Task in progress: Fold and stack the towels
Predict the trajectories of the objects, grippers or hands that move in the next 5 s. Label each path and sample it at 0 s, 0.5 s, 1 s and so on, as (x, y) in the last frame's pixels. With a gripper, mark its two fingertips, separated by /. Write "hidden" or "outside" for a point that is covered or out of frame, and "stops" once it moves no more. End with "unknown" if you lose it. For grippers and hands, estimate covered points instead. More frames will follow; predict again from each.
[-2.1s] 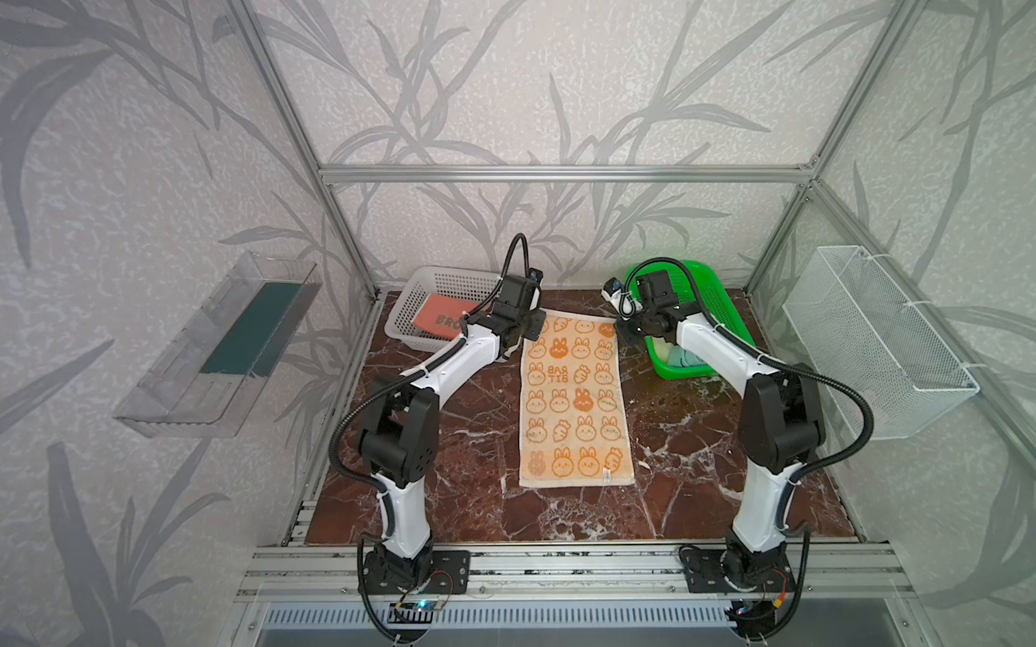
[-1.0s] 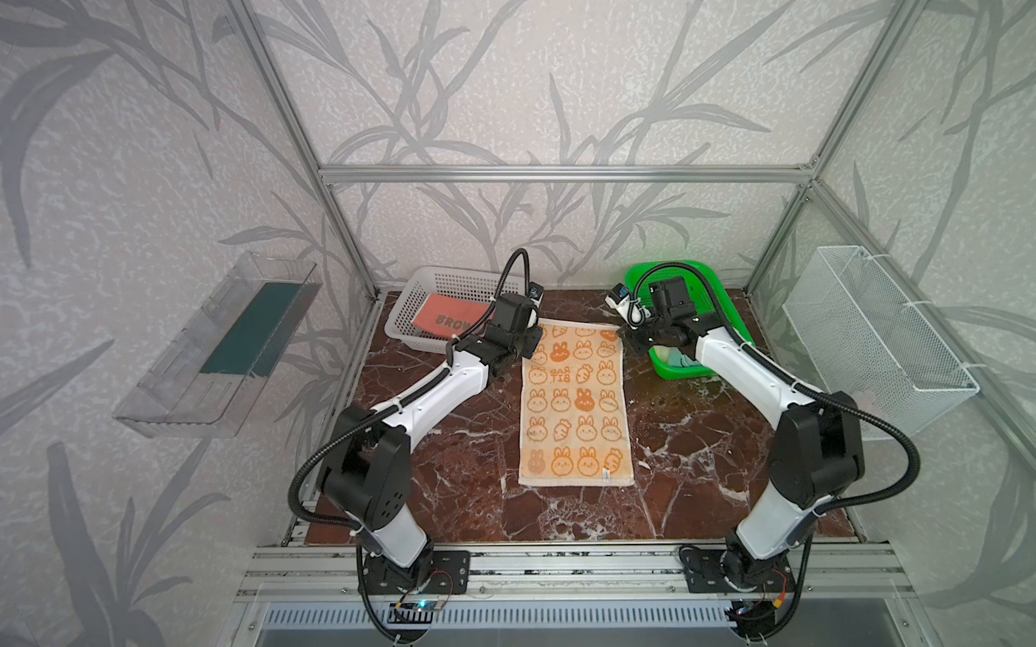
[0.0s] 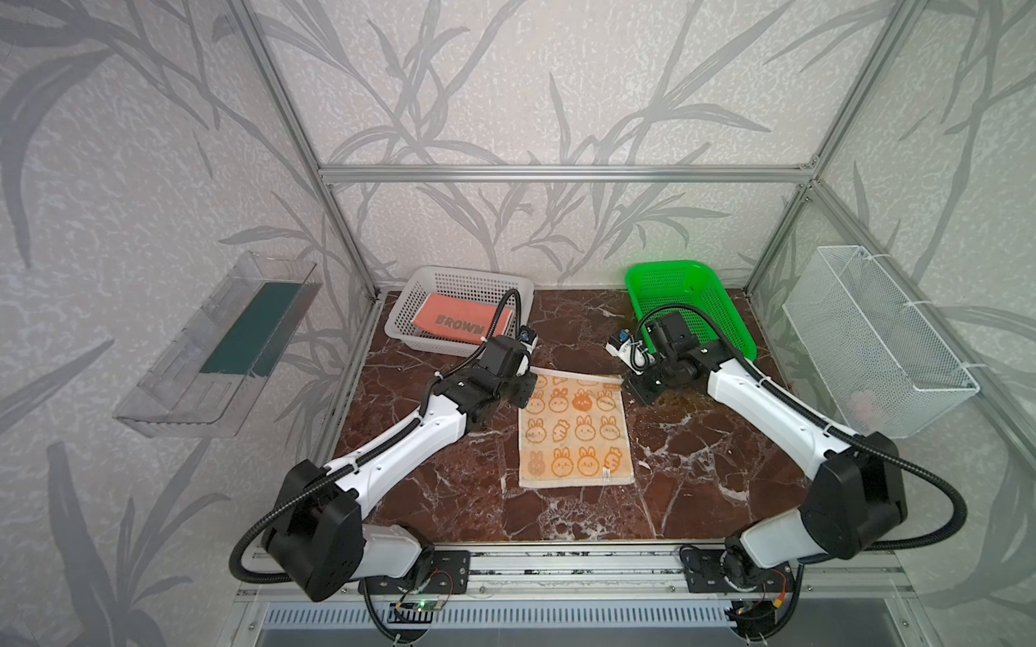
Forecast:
robot's left gripper: (521, 374)/(521, 374) (520, 398)/(520, 398) (521, 425)/(521, 425) (526, 448)/(526, 448) (521, 460)/(525, 462) (520, 462)/(531, 466) (507, 453)/(524, 457) (516, 445)/(533, 449) (521, 432)/(538, 436) (522, 399)/(539, 403) (525, 392)/(540, 398)
robot's right gripper: (625, 387)/(626, 386) (625, 415)/(627, 414) (627, 440)/(628, 440) (629, 456)/(630, 456) (623, 469)/(630, 467) (627, 480)/(640, 475) (630, 474)/(646, 469) (626, 475)/(635, 472) (619, 483)/(630, 480) (610, 439)/(628, 431) (612, 401)/(625, 389)

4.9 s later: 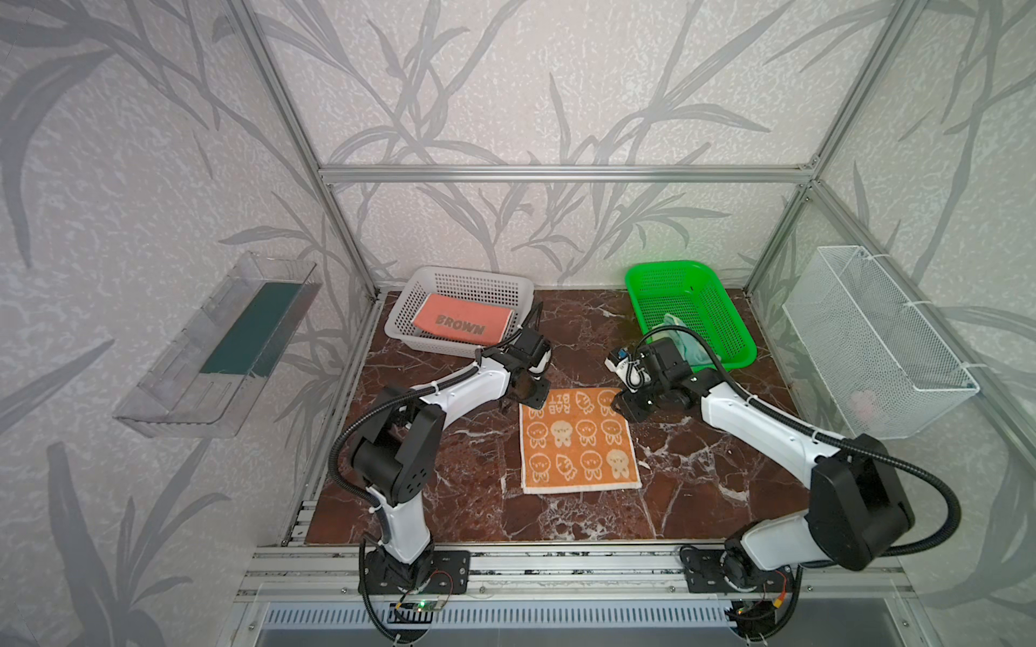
orange bunny-print towel: (578, 440) (578, 440) (578, 440) (578, 440) (578, 440) (578, 440) (578, 440) (581, 427) (579, 414) (575, 408) (573, 403)
robot's left gripper: (526, 393)/(542, 398) (519, 391)/(532, 396) (520, 394)/(531, 398) (524, 394)/(529, 396) (525, 395)/(528, 396) (527, 396)/(527, 396) (529, 396)/(529, 396) (530, 379)/(531, 379) (529, 367)/(529, 367) (523, 370)/(524, 370) (522, 359)/(522, 359)
robot's right gripper: (612, 407)/(626, 396) (607, 381)/(618, 367) (613, 388)/(621, 374) (613, 386)/(620, 370) (614, 393)/(618, 378) (615, 392)/(616, 386) (612, 393)/(613, 392) (623, 382)/(624, 382) (621, 366)/(621, 365) (619, 366)/(620, 365) (616, 357)/(616, 356)

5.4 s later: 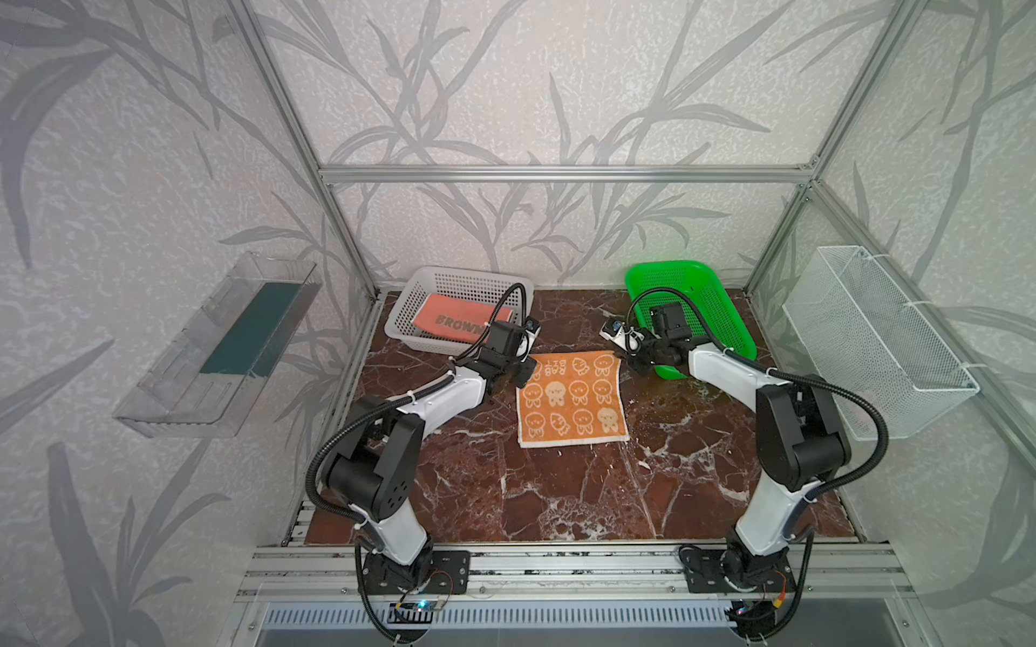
orange bunny-print towel: (571, 400) (570, 406) (571, 409) (573, 417) (575, 422) stops
robot's left gripper: (521, 359)/(522, 359) (522, 368)/(522, 368) (522, 378)/(523, 379) (526, 394)/(527, 395) (527, 414)/(528, 414) (527, 417)/(527, 417) (526, 430)/(531, 433) (520, 427)/(533, 434) (485, 418)/(524, 423) (494, 426)/(528, 425) (513, 435)/(541, 432)
robot's right gripper: (616, 355)/(616, 353) (617, 373)/(618, 372) (621, 374)/(622, 373) (625, 394)/(625, 393) (626, 416)/(627, 415) (627, 422)/(628, 421) (626, 438)/(630, 429) (618, 436)/(637, 405) (617, 400)/(652, 384) (605, 406)/(633, 398) (586, 419)/(602, 417)

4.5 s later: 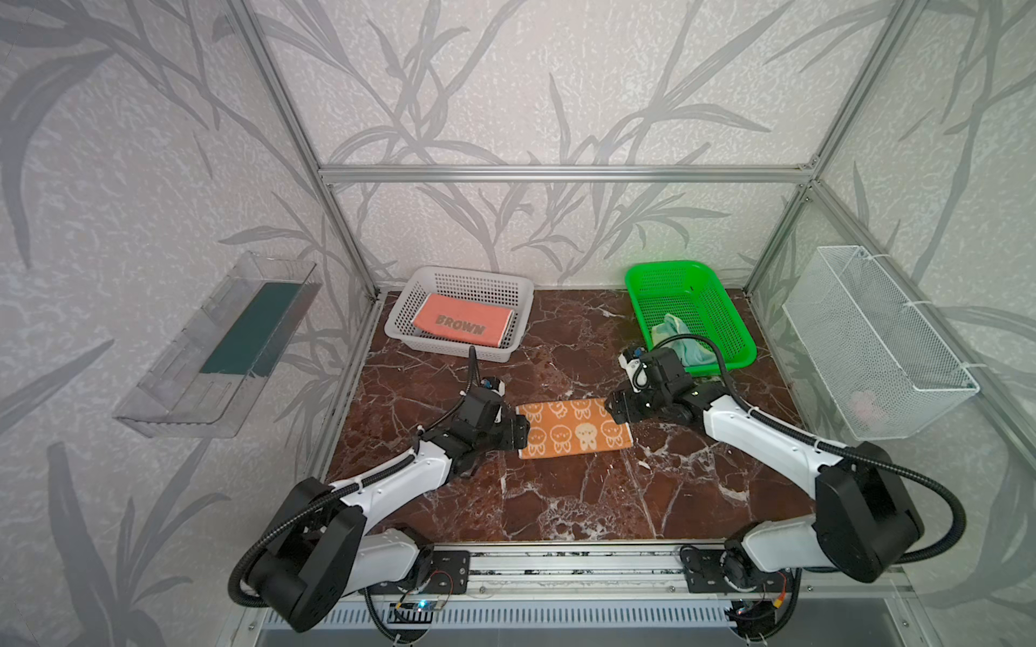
orange bunny-print towel: (575, 429) (575, 429) (575, 429) (575, 427) (579, 426) (578, 415) (565, 380) (542, 350) (511, 324) (492, 315) (484, 317)
robot's left gripper: (494, 426)/(528, 425) (513, 435)/(541, 432) (521, 428)/(551, 425) (539, 425)/(555, 423) (549, 425)/(550, 425) (550, 399)/(550, 399) (549, 351)/(550, 351) (528, 307)/(529, 307) (489, 297)/(489, 297) (462, 290)/(463, 290) (456, 303)/(456, 303)
robot's right gripper: (605, 406)/(633, 399) (586, 419)/(602, 417) (590, 426)/(595, 426) (589, 426)/(594, 426) (588, 425)/(594, 425) (587, 402)/(619, 391) (606, 401)/(641, 387) (597, 408)/(630, 392) (593, 412)/(625, 395) (590, 416)/(621, 400) (582, 420)/(613, 404)

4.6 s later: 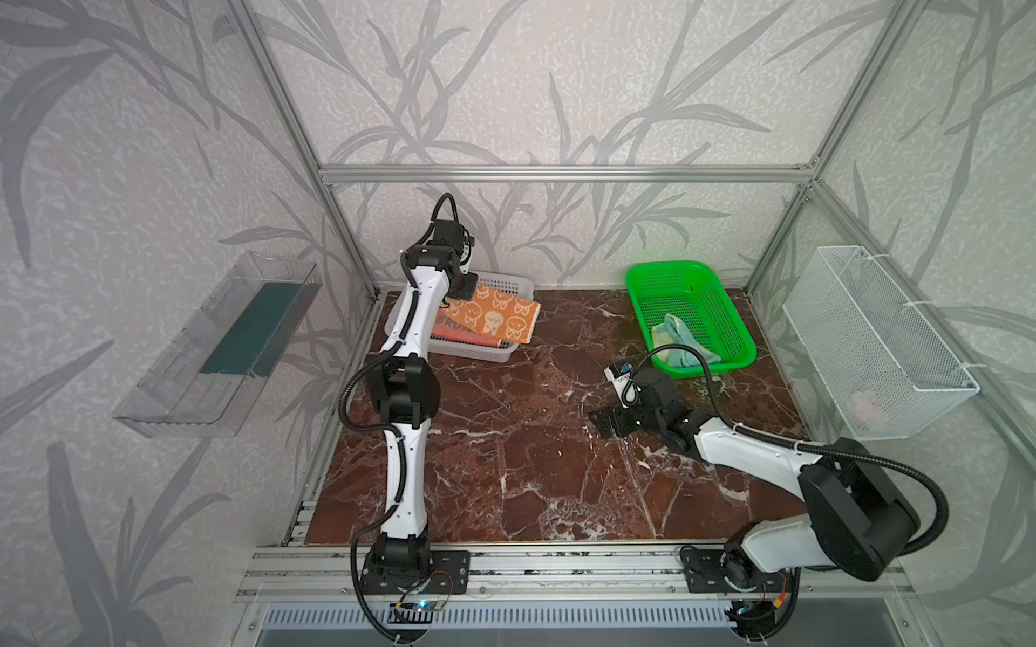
orange bunny-print towel: (489, 314) (483, 318) (476, 321) (471, 323) stops
robot's left gripper: (461, 290)/(461, 290) (452, 303)/(452, 303) (444, 296)/(447, 297) (425, 290)/(447, 299) (447, 292)/(469, 301) (494, 318)/(519, 328) (517, 347)/(550, 359) (554, 367)/(589, 386) (565, 378)/(598, 399) (560, 383)/(593, 403) (556, 383)/(589, 403)
robot's right gripper: (589, 415)/(620, 399) (580, 421)/(611, 404) (565, 422)/(595, 404) (563, 423)/(592, 403) (565, 419)/(595, 400) (577, 404)/(611, 386) (590, 390)/(626, 371) (648, 349)/(690, 343) (680, 347)/(718, 349) (685, 352)/(692, 352) (693, 330)/(695, 331)

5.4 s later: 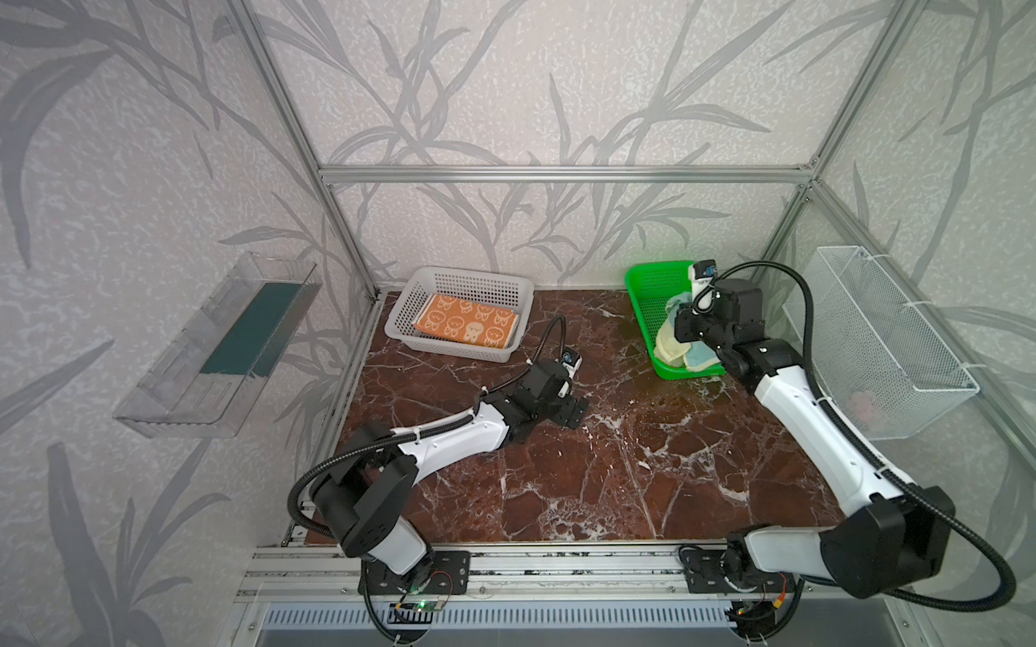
teal and yellow towel: (683, 336) (602, 356) (605, 383) (609, 409) (610, 408) (610, 408) (608, 407) (606, 406) (604, 404) (597, 400) (591, 397)
robot's left gripper: (551, 382)/(586, 402) (542, 379)/(578, 399) (535, 376)/(572, 397) (534, 379)/(570, 399) (542, 386)/(574, 407) (560, 401)/(589, 425) (561, 395)/(591, 419) (560, 394)/(590, 417) (559, 393)/(588, 417) stops
robot's right gripper: (680, 306)/(682, 306) (616, 324)/(618, 323) (608, 384)/(609, 384) (595, 398)/(601, 395) (579, 385)/(603, 371) (626, 398)/(654, 388) (628, 424)/(651, 416) (619, 425)/(632, 421) (607, 425)/(625, 419) (614, 421)/(615, 420) (615, 402)/(616, 402)

